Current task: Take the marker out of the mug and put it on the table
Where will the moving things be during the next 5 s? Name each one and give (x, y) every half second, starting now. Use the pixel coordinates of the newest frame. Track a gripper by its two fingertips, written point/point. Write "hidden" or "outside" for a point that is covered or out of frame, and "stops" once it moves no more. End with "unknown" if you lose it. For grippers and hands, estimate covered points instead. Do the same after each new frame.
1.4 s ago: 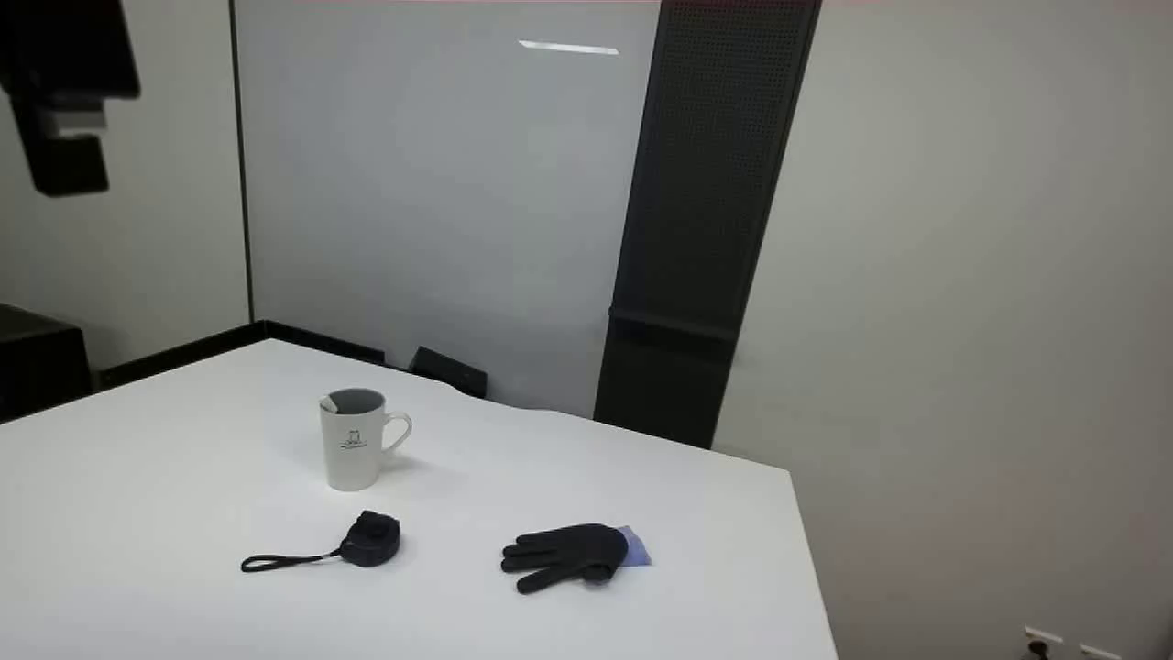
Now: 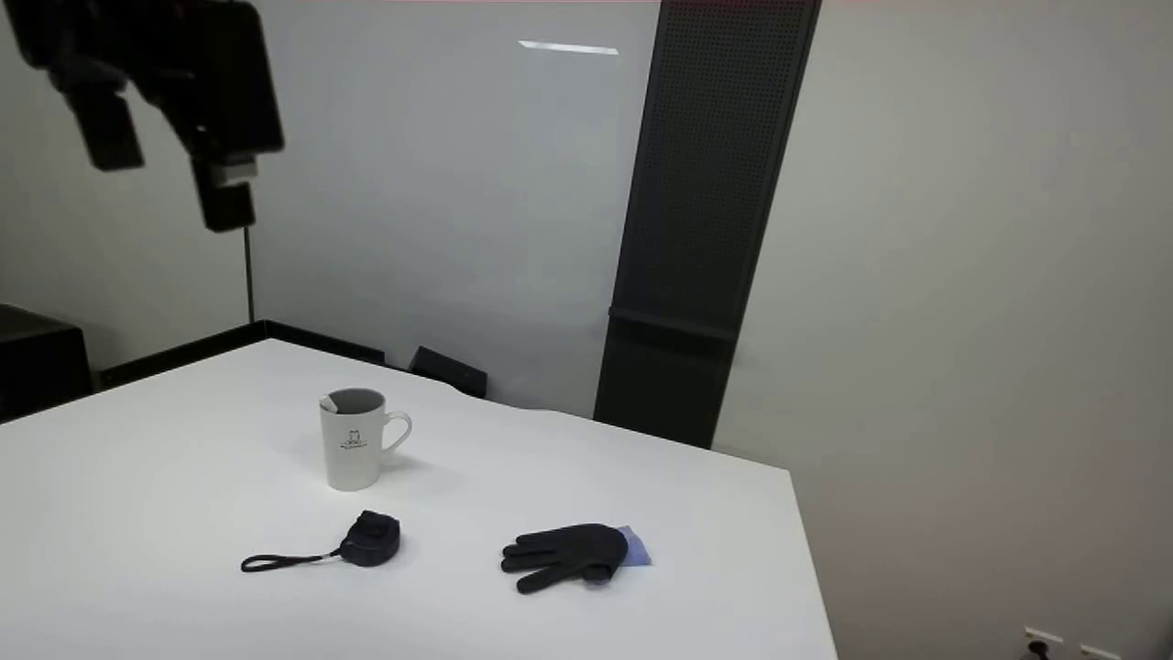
gripper: (235, 222)/(134, 170) (357, 273)/(275, 240) (393, 307)/(314, 295) (414, 312)/(338, 320) (368, 325)/(293, 339) (334, 337)/(257, 352) (337, 338)/(260, 354) (356, 356)/(282, 374) (364, 355)/(296, 375) (361, 366)/(295, 387) (362, 377)/(297, 397)

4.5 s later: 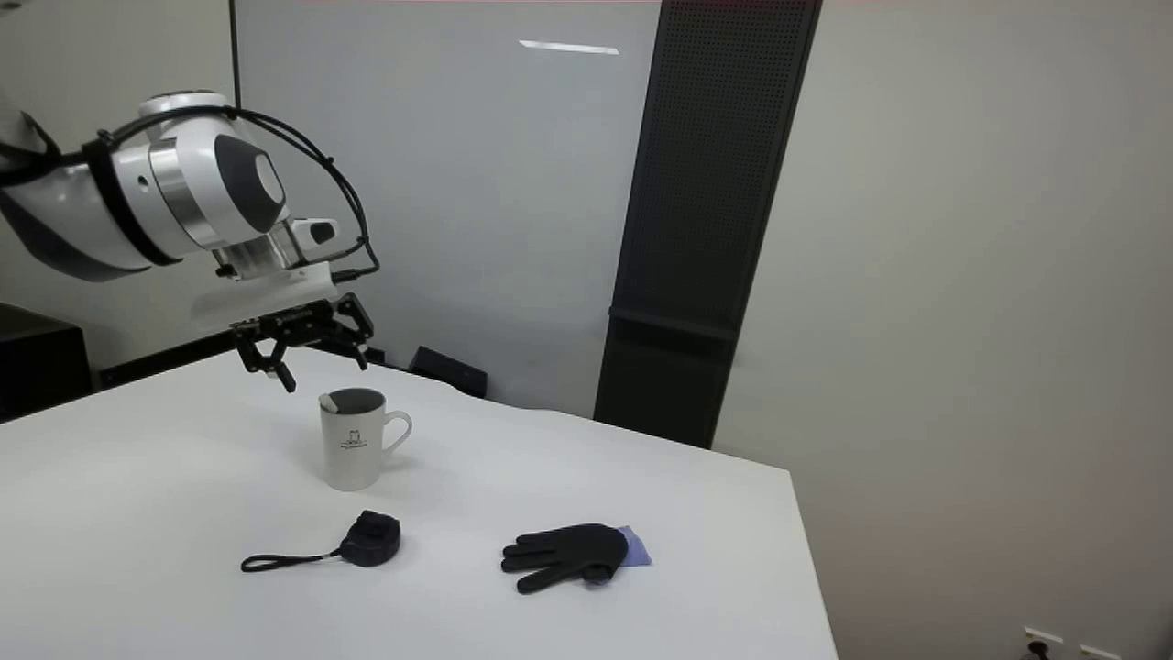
black and white marker: (348, 438) (348, 438) (350, 438) (355, 433) (365, 409) (385, 353) (398, 351) (384, 431) (339, 543) (332, 610) (340, 638)
white mug: (357, 440) (357, 440) (357, 440) (359, 440) (368, 438) (386, 434) stops
gripper: (361, 367)/(295, 387) (362, 378)/(298, 397) (358, 387)/(315, 400) (347, 395)/(329, 399) (363, 373)/(346, 376) (384, 312)/(368, 315) (404, 300)/(386, 304) (398, 375)/(377, 377) (384, 479)/(361, 473) (373, 564)/(350, 552) (394, 606)/(372, 594)

